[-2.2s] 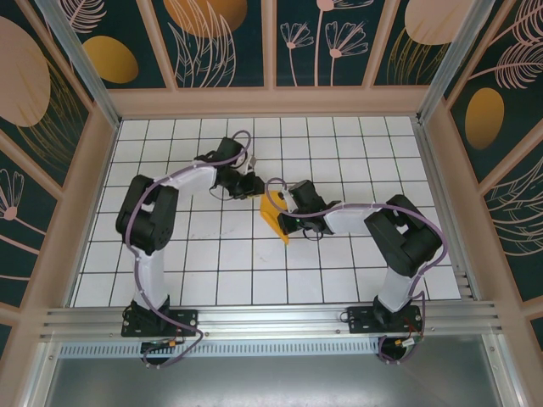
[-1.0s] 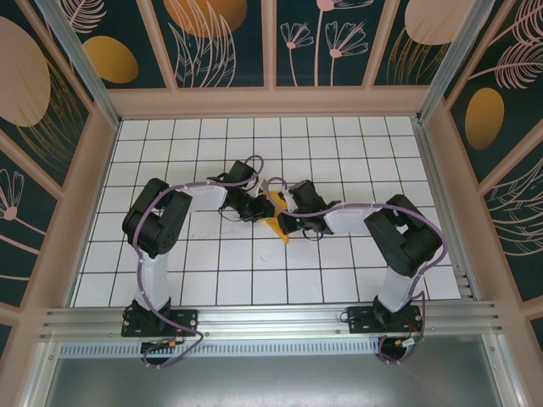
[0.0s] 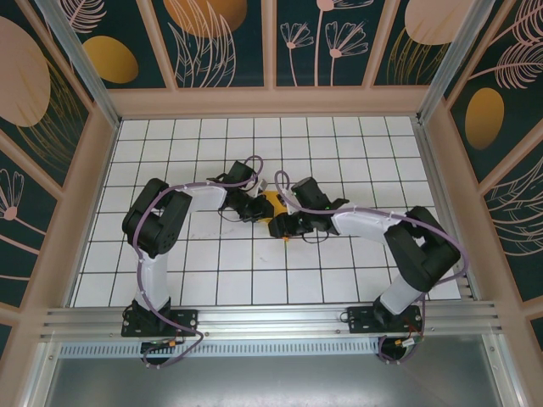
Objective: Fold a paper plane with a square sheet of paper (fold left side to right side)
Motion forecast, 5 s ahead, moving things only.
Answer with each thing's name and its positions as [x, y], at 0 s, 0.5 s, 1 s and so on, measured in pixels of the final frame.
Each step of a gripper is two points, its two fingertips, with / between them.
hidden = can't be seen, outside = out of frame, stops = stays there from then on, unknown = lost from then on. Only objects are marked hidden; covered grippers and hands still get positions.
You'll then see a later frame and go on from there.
robot's left gripper: [270, 218]/[273, 217] [270, 218]/[273, 217] [270, 218]/[273, 217] [270, 218]/[273, 217] [270, 218]/[273, 217] [270, 218]/[273, 217] [266, 213]/[270, 211] [273, 222]/[275, 222] [278, 227]/[280, 227] stops
robot's right gripper: [270, 231]/[277, 230] [272, 237]/[279, 236] [276, 240]/[280, 240] [282, 245]/[285, 245] [279, 233]/[280, 234] [282, 238]/[282, 238] stops

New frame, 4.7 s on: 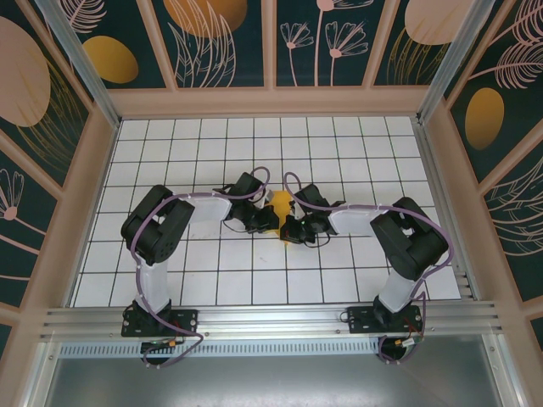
robot's left gripper: [277, 228]/[278, 228] [274, 226]/[275, 225] [267, 219]/[268, 218] [249, 203]/[251, 202] [266, 207]/[268, 207] [269, 216]/[271, 216] [269, 216]/[271, 215] [269, 216]/[271, 215] [269, 216]/[271, 215] [268, 206]/[276, 204] [251, 201]/[262, 197]
robot's right gripper: [283, 239]/[283, 239] [283, 239]/[283, 239] [282, 237]/[283, 238] [282, 237]/[283, 237] [283, 237]/[283, 237] [282, 237]/[283, 237] [283, 231]/[283, 231] [280, 232]/[280, 232] [289, 243]/[290, 243] [299, 234]/[303, 235] [285, 207]/[295, 208]

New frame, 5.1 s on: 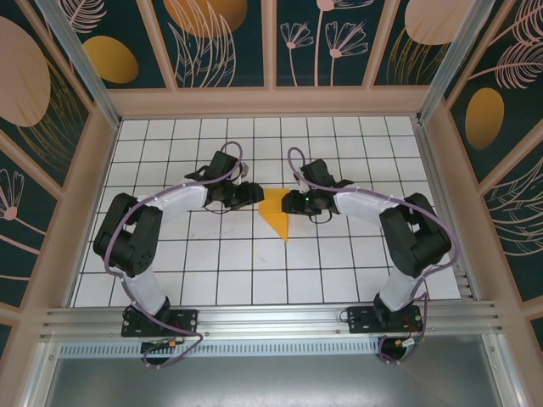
robot's left gripper: [251, 202]/[262, 198] [251, 204]/[262, 199] [251, 206]/[263, 201] [254, 211]/[266, 205] [260, 214]/[270, 209] [264, 212]/[268, 210] [266, 210]/[270, 208] [267, 208]/[271, 206] [268, 207]/[272, 204] [264, 205]/[273, 201] [255, 196]/[266, 191]
robot's right gripper: [284, 207]/[294, 208] [284, 210]/[286, 210] [286, 210]/[287, 210] [288, 210]/[288, 210] [288, 210]/[289, 210] [291, 204]/[299, 204] [270, 226]/[281, 222] [275, 228]/[286, 225] [276, 228]/[286, 225] stops

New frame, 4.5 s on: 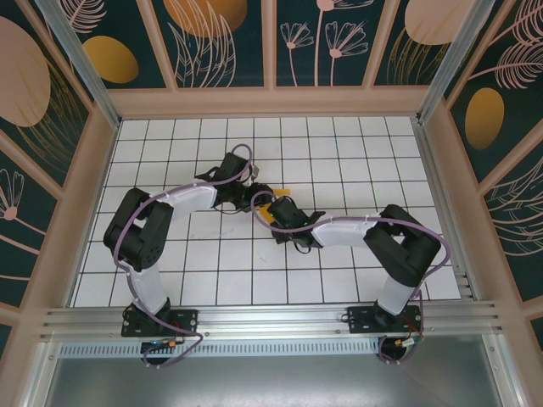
robot's left gripper: [263, 205]/[273, 201] [255, 196]/[266, 191] [259, 207]/[269, 203] [268, 209]/[278, 205] stops
robot's right gripper: [279, 228]/[283, 226] [279, 228]/[282, 227] [282, 225]/[284, 224] [281, 225]/[283, 225] [281, 224]/[283, 224] [281, 225]/[284, 225] [282, 226]/[284, 226] [280, 225]/[285, 225] [288, 207]/[296, 209] [284, 203]/[291, 206] [285, 204]/[286, 204]

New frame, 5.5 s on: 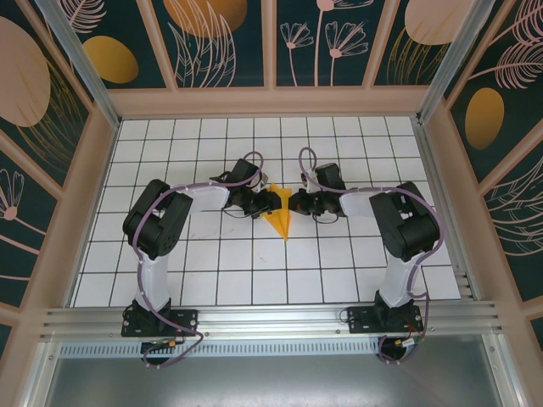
robot's left gripper: [271, 213]/[280, 208] [271, 213]/[280, 208] [270, 211]/[280, 207] [276, 197]/[283, 195] [280, 199]/[287, 196] [277, 203]/[284, 200] stops
robot's right gripper: [287, 206]/[288, 206] [288, 207]/[289, 208] [288, 208]/[288, 208] [288, 208]/[288, 208] [287, 208]/[288, 208] [287, 208]/[288, 208] [285, 206]/[289, 207] [285, 194]/[291, 196] [275, 224]/[279, 225] [277, 231]/[282, 232] [277, 232]/[282, 232]

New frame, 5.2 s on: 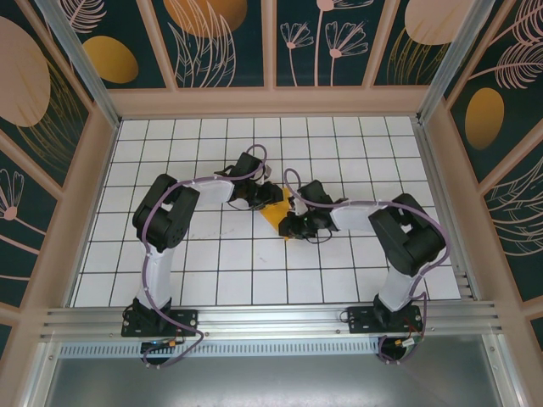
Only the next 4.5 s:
robot's left gripper: [276, 203]/[282, 201] [276, 203]/[282, 201] [276, 203]/[282, 200] [275, 202]/[282, 199] [275, 198]/[282, 194] [265, 180]/[272, 176] [265, 184]/[272, 181] [281, 210]/[286, 207] stops
robot's right gripper: [279, 234]/[283, 235] [290, 235]/[292, 235] [279, 221]/[280, 221] [283, 227]/[284, 227] stops

